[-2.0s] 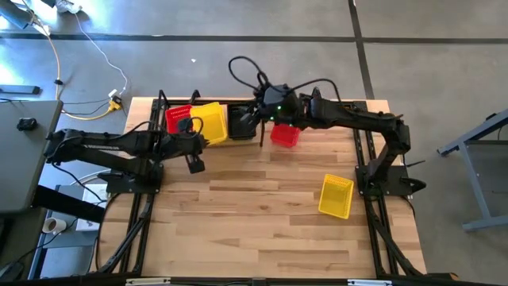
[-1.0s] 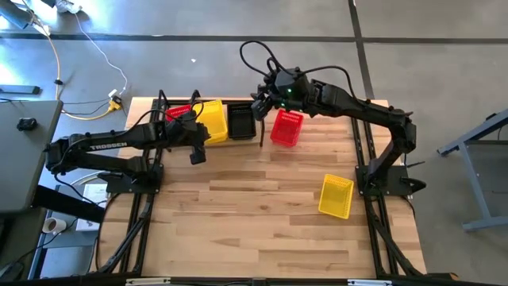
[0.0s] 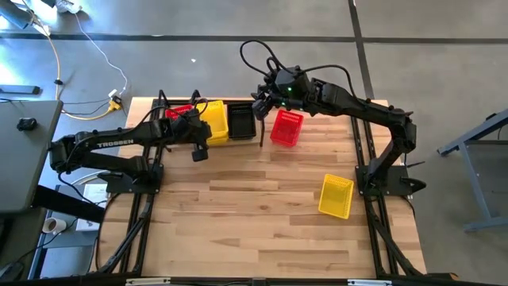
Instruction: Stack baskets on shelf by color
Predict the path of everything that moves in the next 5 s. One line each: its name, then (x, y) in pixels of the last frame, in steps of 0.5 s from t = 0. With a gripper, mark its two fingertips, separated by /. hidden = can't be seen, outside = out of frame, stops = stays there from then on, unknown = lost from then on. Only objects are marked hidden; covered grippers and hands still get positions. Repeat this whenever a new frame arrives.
red plastic basket: (287, 128) (287, 128) (287, 128) (287, 128) (287, 128) (287, 128) (287, 128) (287, 128) (288, 129) (291, 134) (289, 143)
robot's left gripper: (211, 135)/(212, 136) (212, 134)/(212, 139) (212, 126)/(214, 135) (214, 118)/(217, 127) (214, 118)/(217, 126) (214, 118)/(217, 126) (214, 117)/(218, 126) (214, 117)/(217, 126) (214, 117)/(217, 126) (214, 117)/(218, 126) (218, 127)/(221, 135)
robot's right gripper: (252, 94)/(258, 89) (252, 94)/(258, 89) (256, 92)/(262, 87) (281, 97)/(289, 95) (296, 110)/(304, 108) (313, 115)/(320, 111) (299, 123)/(306, 122) (296, 125)/(303, 124) (299, 127)/(302, 128) stops

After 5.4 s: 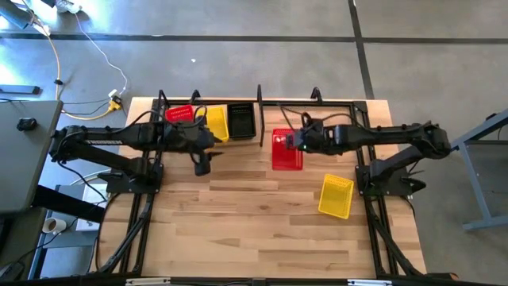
red plastic basket: (287, 149) (280, 162) (271, 157) (261, 158) (245, 160) (233, 156) (232, 156) (228, 160) stops
robot's left gripper: (223, 143)/(224, 152) (225, 156)/(225, 166) (226, 160)/(226, 171) (225, 163)/(224, 174) (223, 168)/(222, 179) (227, 175)/(225, 185) (230, 175)/(229, 184) (228, 176)/(227, 182) stops
robot's right gripper: (297, 141)/(297, 141) (290, 153)/(290, 153) (281, 148)/(281, 148) (273, 146)/(273, 146) (257, 148)/(257, 148) (245, 145)/(245, 145) (243, 146)/(243, 146) (240, 152)/(240, 152) stops

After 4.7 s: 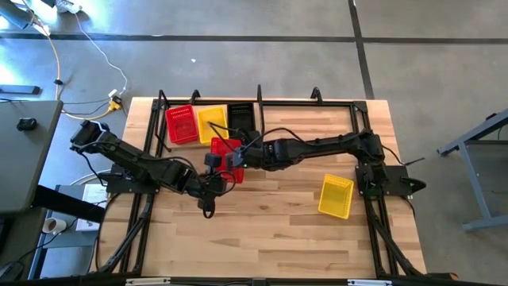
red plastic basket: (227, 160) (228, 157) (226, 150) (220, 137) (209, 123) (195, 116) (185, 116) (179, 118) stops
robot's left gripper: (226, 180)/(226, 180) (225, 177)/(225, 177) (224, 171)/(224, 171) (220, 158)/(220, 158) (213, 141)/(213, 141) (200, 135)/(200, 135) (189, 134)/(189, 134) (182, 133)/(182, 133) (182, 132)/(182, 132) stops
robot's right gripper: (239, 154)/(239, 154) (235, 152)/(242, 151) (238, 146)/(245, 144) (248, 135)/(256, 133) (267, 118)/(275, 115) (281, 107)/(288, 104) stops

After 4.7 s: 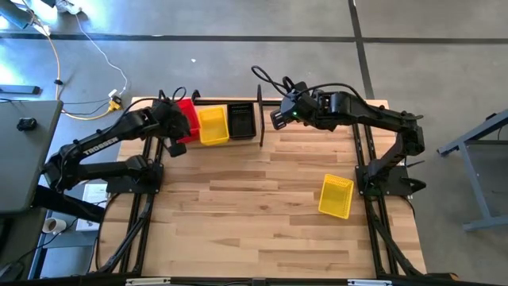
robot's left gripper: (186, 133)/(186, 133) (186, 133)/(186, 133) (189, 131)/(189, 131) (189, 132)/(189, 132) (187, 129)/(188, 132) (187, 128)/(190, 133) (190, 121)/(193, 125) (195, 122)/(198, 126) (195, 124)/(198, 128) (191, 128)/(194, 133) (184, 129)/(187, 134)

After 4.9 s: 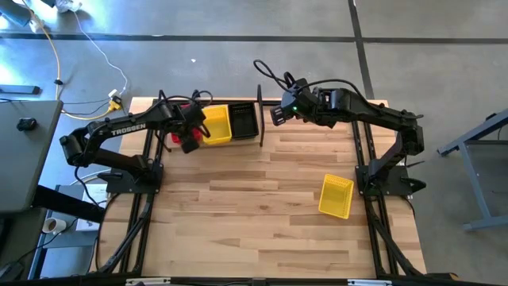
robot's left gripper: (185, 128)/(188, 133) (191, 124)/(194, 130) (194, 131)/(197, 137) (189, 133)/(191, 139) (187, 134)/(189, 139) (186, 137)/(186, 142) (183, 138)/(183, 139) (181, 140)/(180, 141) (181, 140)/(180, 142) (180, 138)/(180, 144) (180, 135)/(180, 143)
robot's right gripper: (282, 103)/(289, 100) (282, 103)/(289, 100) (282, 103)/(289, 100) (282, 103)/(289, 100) (282, 103)/(289, 100) (281, 105)/(289, 101) (280, 106)/(288, 102) (280, 106)/(288, 102) (280, 108)/(287, 104) (279, 108)/(287, 104) (277, 113)/(285, 109)

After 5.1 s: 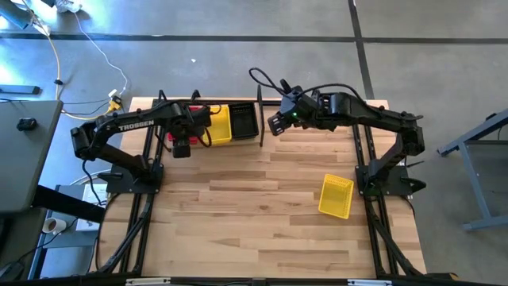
yellow plastic basket: (336, 196) (336, 196) (336, 196) (336, 196) (336, 196) (336, 196) (336, 196) (336, 196) (334, 199) (321, 196) (294, 186)
robot's left gripper: (181, 133)/(181, 141) (186, 136)/(188, 143) (200, 141)/(201, 148) (208, 145)/(209, 152) (210, 144)/(211, 152) (210, 144)/(211, 151) (210, 145)/(211, 152) (210, 151)/(212, 158) (211, 156)/(212, 164) stops
robot's right gripper: (277, 115)/(284, 111) (278, 137)/(285, 133) (291, 162)/(299, 158) (293, 172)/(301, 168) (309, 177)/(316, 172) (333, 190)/(341, 188) (343, 201)/(351, 201) (343, 203)/(351, 202) (346, 202)/(347, 202) (334, 200)/(334, 200) (309, 188)/(309, 188)

